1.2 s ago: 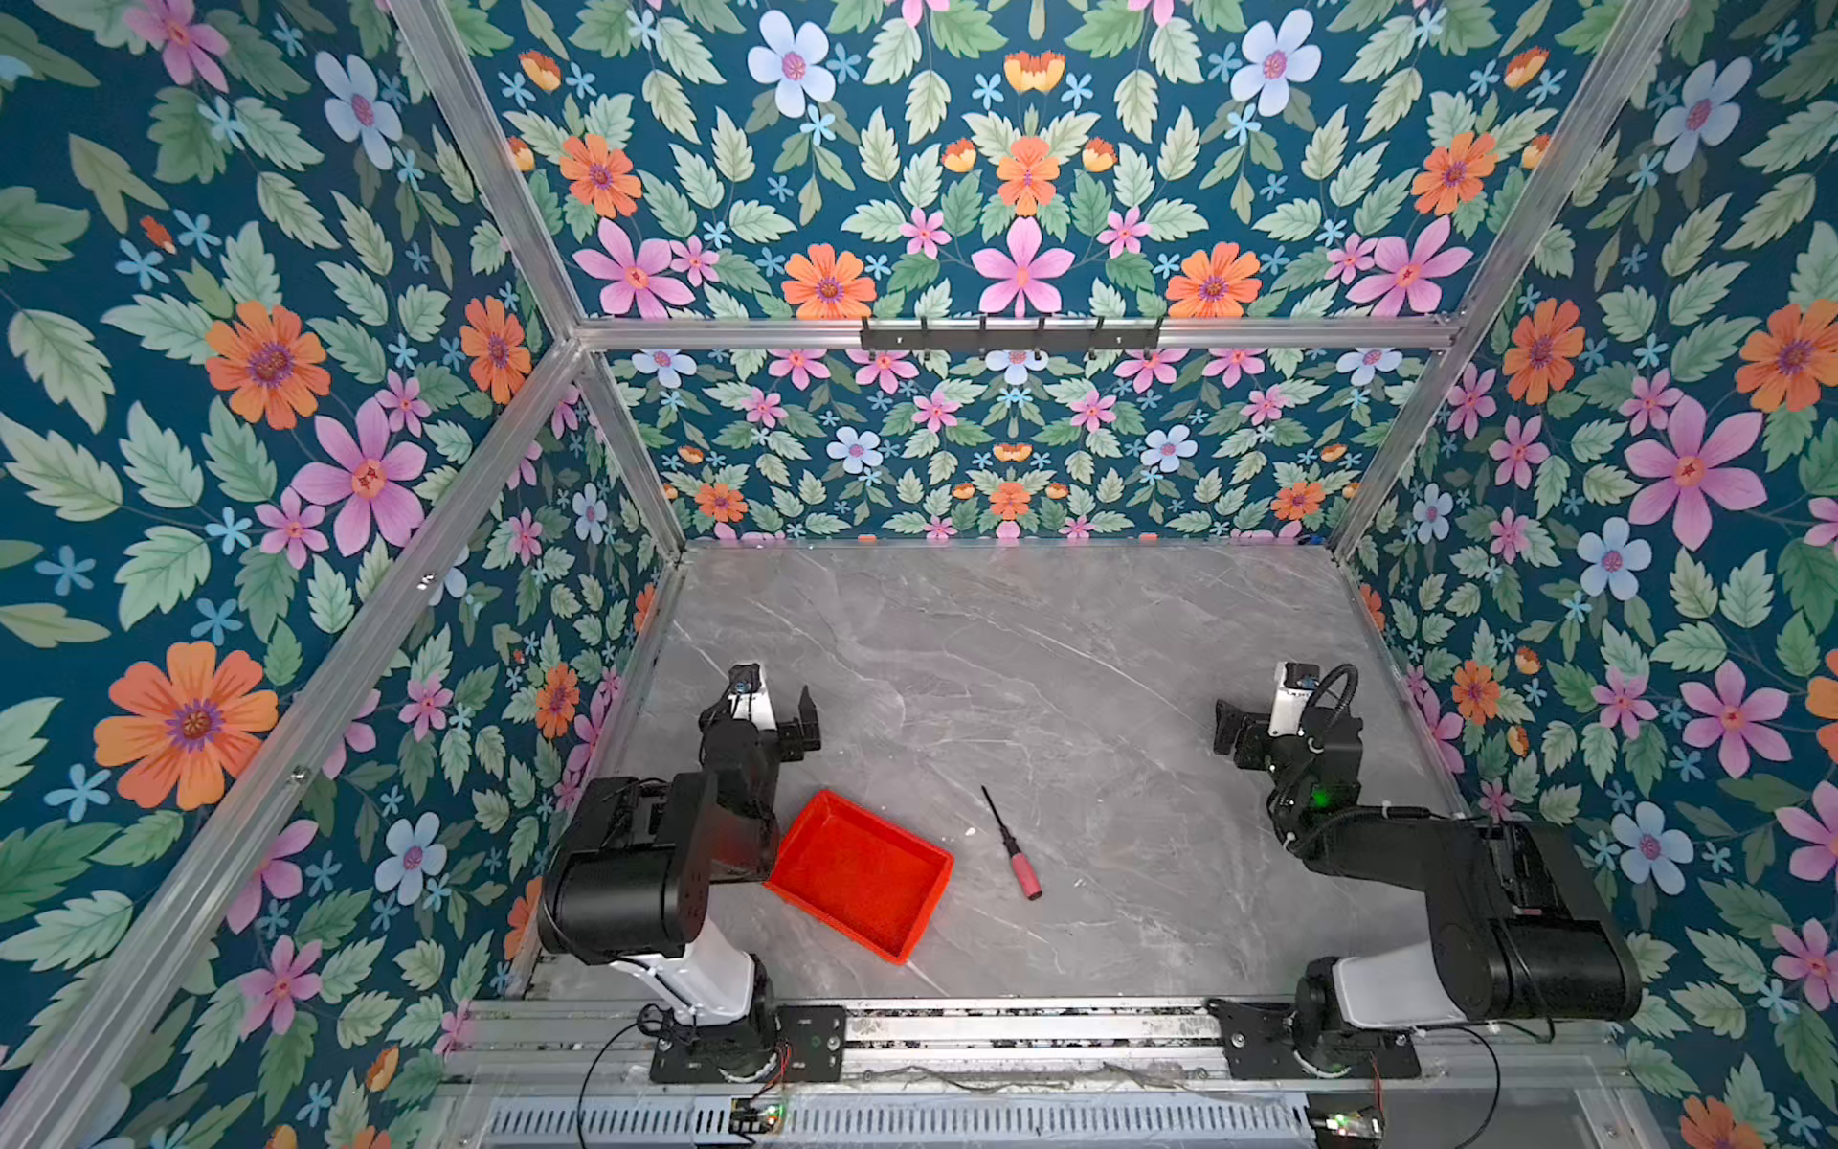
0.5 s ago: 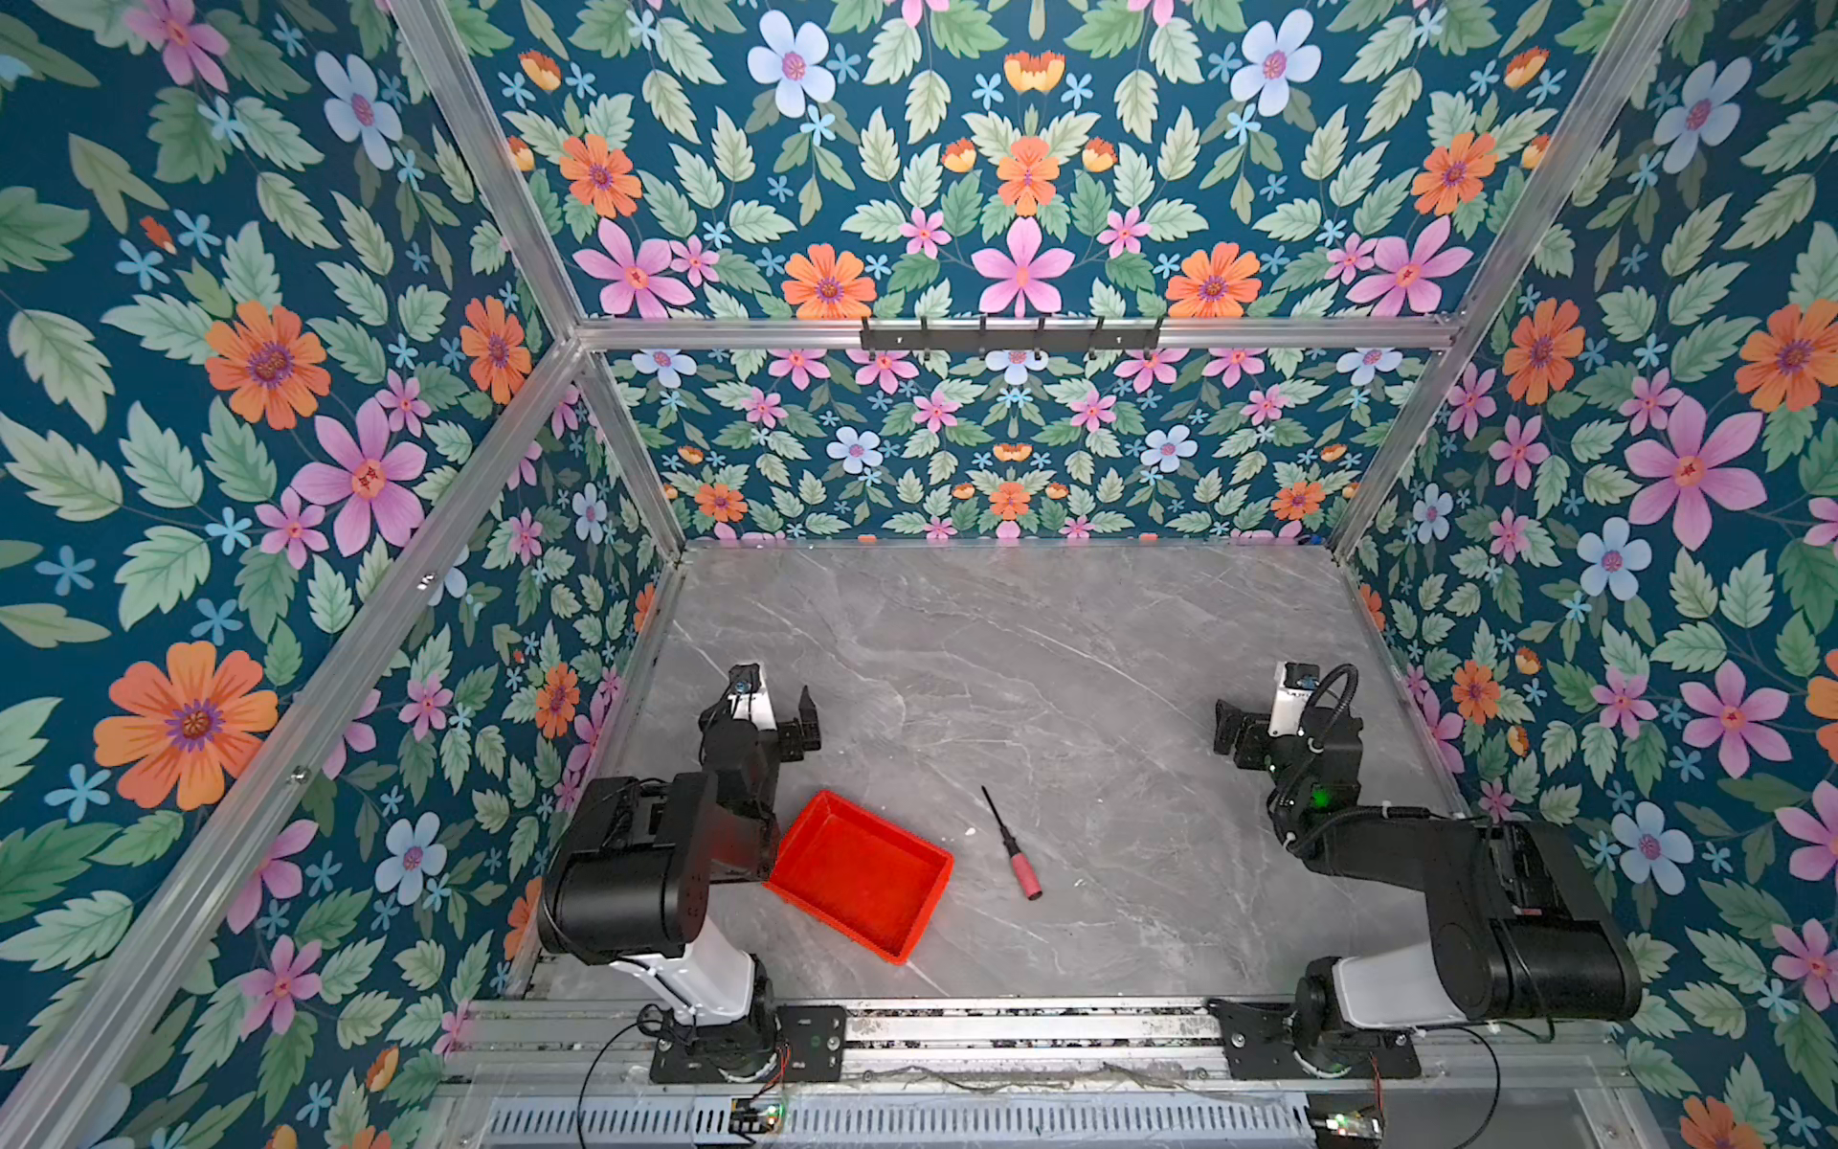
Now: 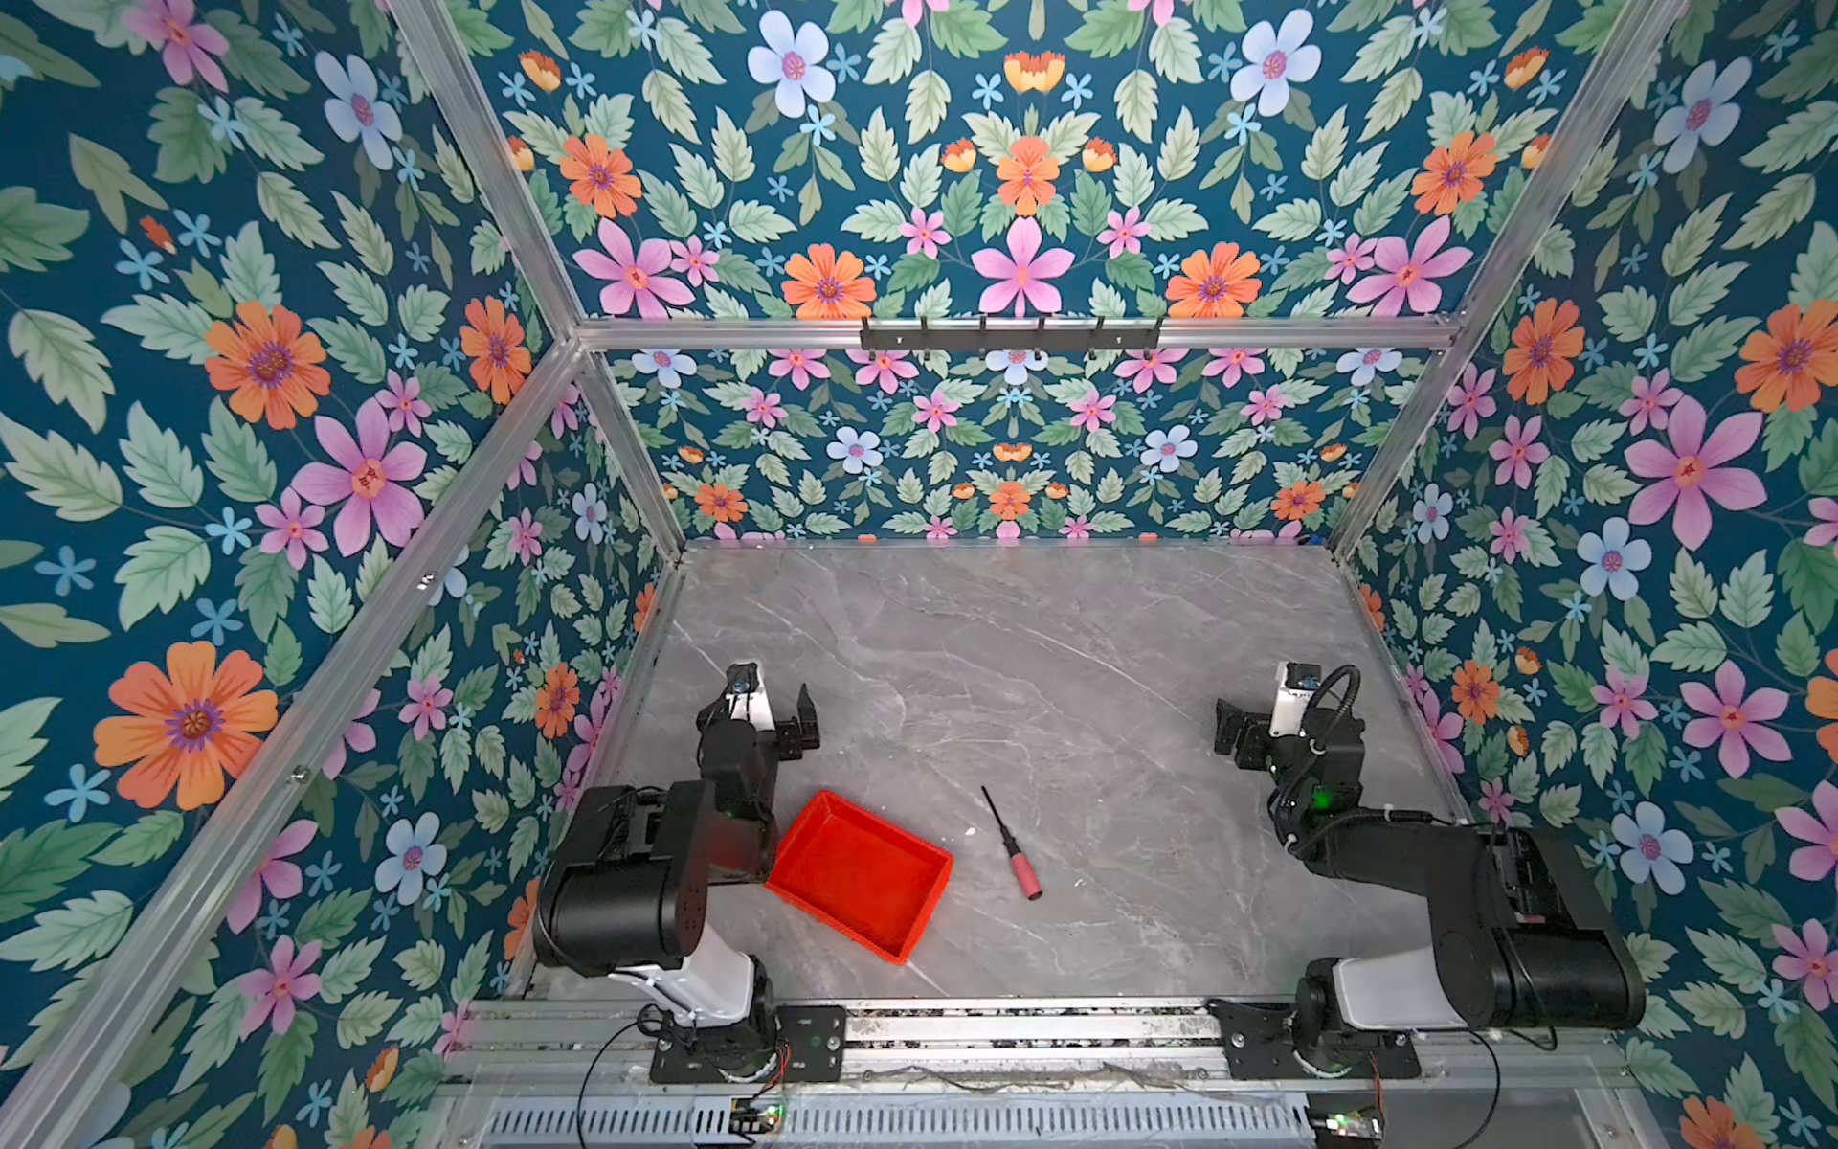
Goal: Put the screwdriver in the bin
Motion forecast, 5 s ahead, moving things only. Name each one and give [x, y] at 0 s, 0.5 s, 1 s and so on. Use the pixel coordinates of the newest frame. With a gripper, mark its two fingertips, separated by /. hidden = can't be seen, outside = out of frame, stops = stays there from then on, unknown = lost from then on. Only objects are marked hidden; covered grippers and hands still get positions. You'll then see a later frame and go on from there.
screwdriver with pink handle: [1014, 853] [1014, 853] [1014, 853] [1014, 853] [1014, 853] [1010, 857] [1006, 861] [1013, 832] [1022, 796] [961, 810] [888, 836]
left gripper: [712, 692]/[804, 684] [719, 650]/[816, 641] [826, 640]/[918, 641] [930, 694]/[1006, 705] [956, 801]/[1051, 781] [971, 827]/[1035, 815] [985, 854]/[1020, 849] [997, 832]/[1024, 829] [1008, 799]/[1034, 796] [948, 818]/[971, 808] [876, 850]/[896, 830]
right gripper: [1218, 698]/[1301, 695] [1224, 690]/[1314, 687] [1196, 722]/[1282, 718] [1154, 802]/[1223, 792] [1137, 847]/[1195, 816] [1137, 858]/[1190, 816] [1137, 868]/[1184, 816] [1131, 869]/[1178, 813] [1123, 867]/[1172, 810] [1083, 860]/[1129, 801] [1040, 847]/[1086, 787]

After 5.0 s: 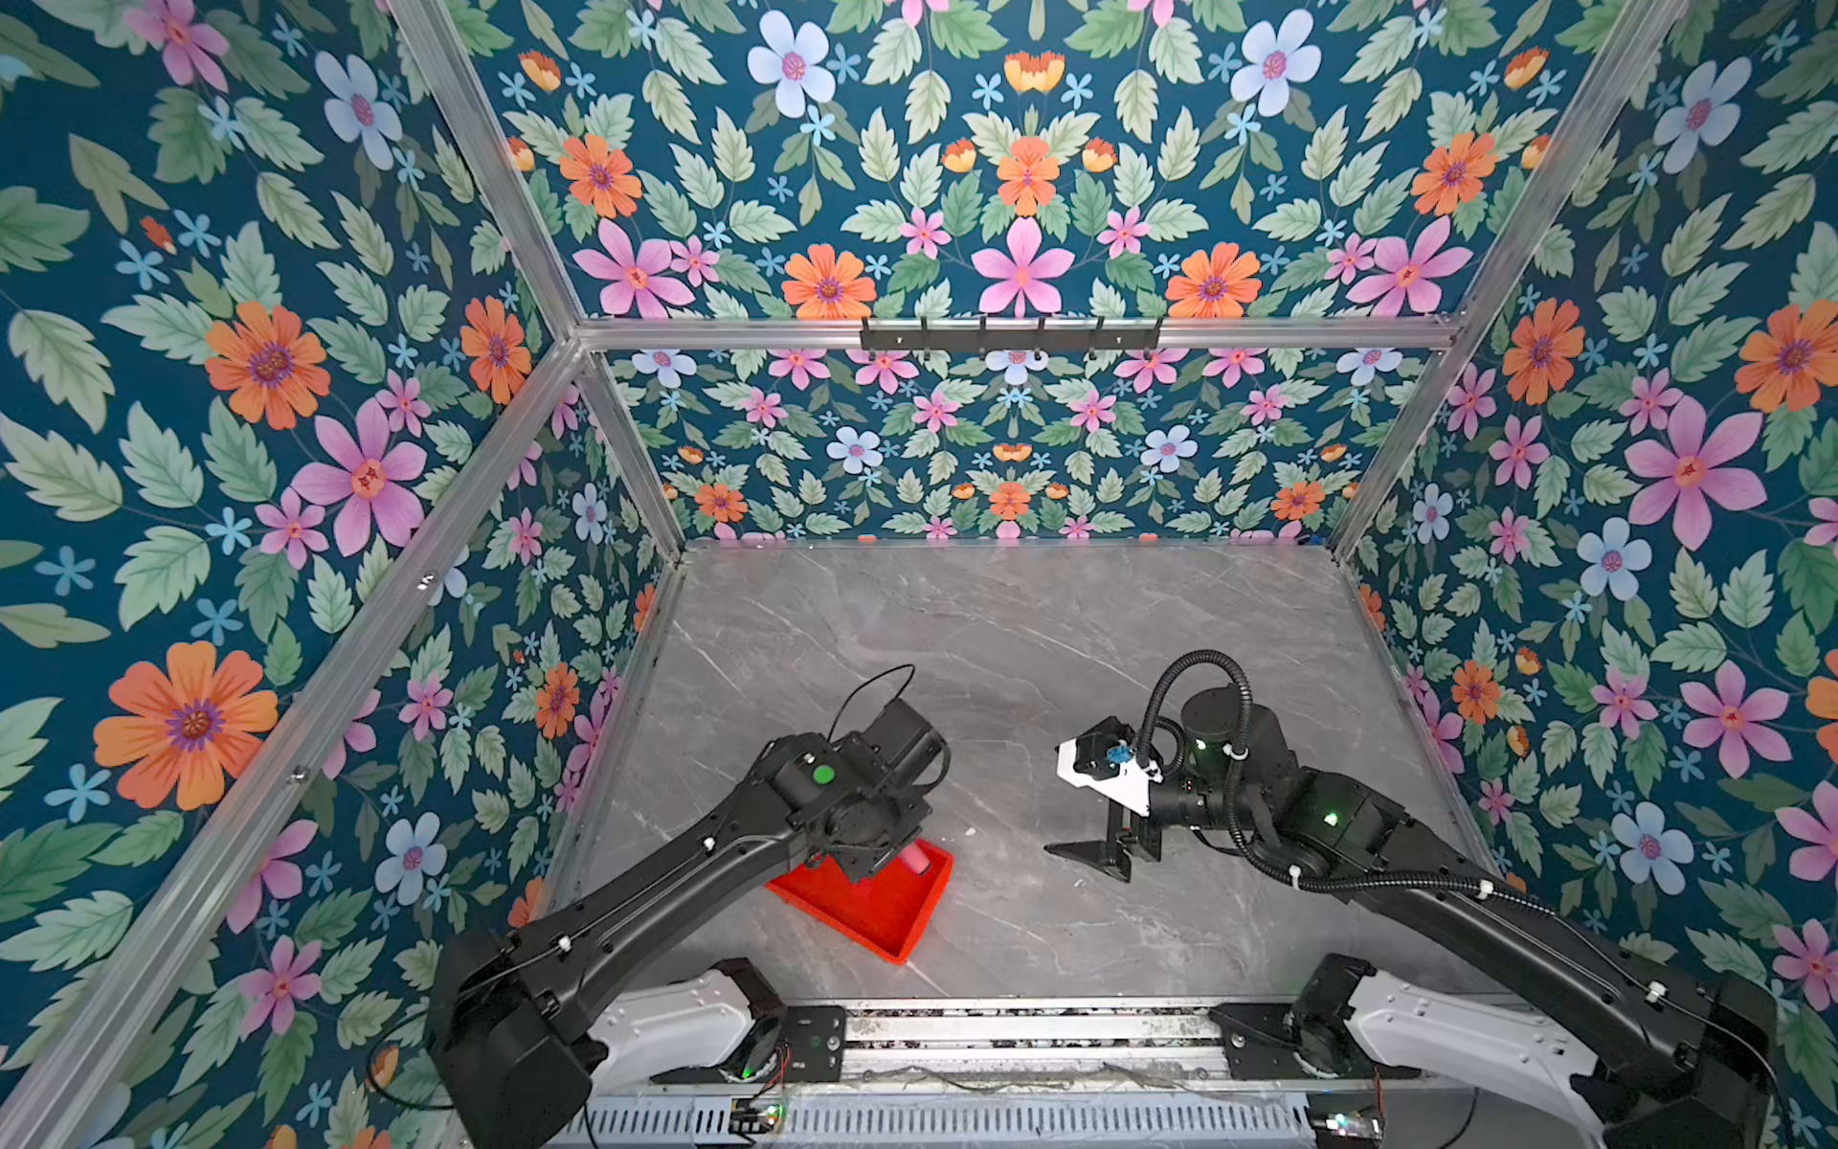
screwdriver with pink handle: [887, 836] [878, 874] [886, 882] [883, 890] [873, 911] stops
left gripper: [876, 850]/[896, 830] [869, 887]/[885, 864] [870, 901]/[894, 867] [862, 892]/[907, 837] [858, 825]/[921, 770] [827, 720]/[911, 688] [758, 687]/[857, 678] [715, 708]/[806, 701] [714, 703]/[804, 696] stops
right gripper: [1040, 847]/[1086, 787] [1035, 843]/[1081, 781] [1037, 842]/[1083, 781] [1038, 842]/[1085, 780] [1040, 829]/[1091, 769] [1069, 773]/[1132, 739] [1161, 719]/[1241, 716] [1230, 718]/[1316, 716] [1225, 712]/[1312, 710] stops

